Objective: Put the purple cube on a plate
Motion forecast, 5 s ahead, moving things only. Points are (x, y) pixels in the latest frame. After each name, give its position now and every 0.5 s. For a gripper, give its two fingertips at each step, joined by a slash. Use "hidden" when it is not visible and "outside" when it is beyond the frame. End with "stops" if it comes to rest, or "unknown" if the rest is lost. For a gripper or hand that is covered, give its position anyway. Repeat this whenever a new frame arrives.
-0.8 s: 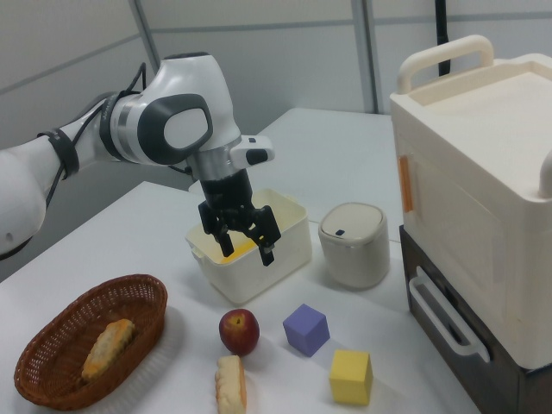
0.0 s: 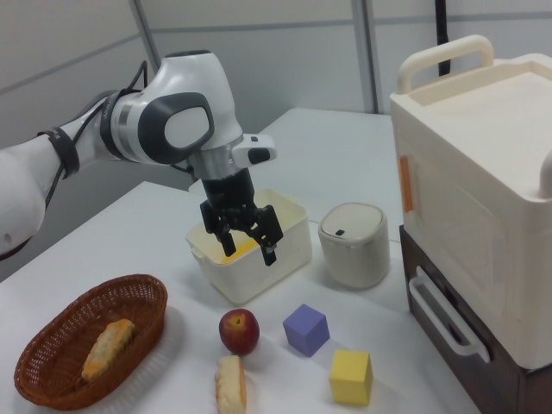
purple cube: (306, 329) (306, 329) (306, 329) (306, 329) (306, 329) (306, 329) (306, 329) (299, 330) (288, 331) (277, 333) hidden
gripper: (272, 264)/(235, 255) (271, 264)/(234, 256) (271, 264)/(234, 256) (271, 265)/(234, 257) (286, 270)/(249, 263) (297, 290)/(260, 279) (312, 307)/(276, 294) (324, 321)/(289, 308) (316, 332)/(294, 324) (285, 315)/(263, 307) (321, 395)/(291, 382)

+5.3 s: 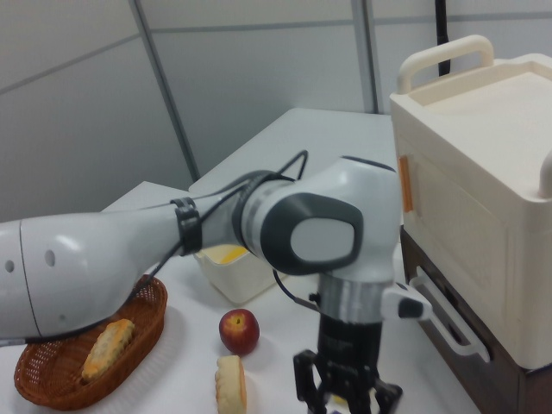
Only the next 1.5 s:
gripper: outside outside outside (343, 362)/(293, 345)

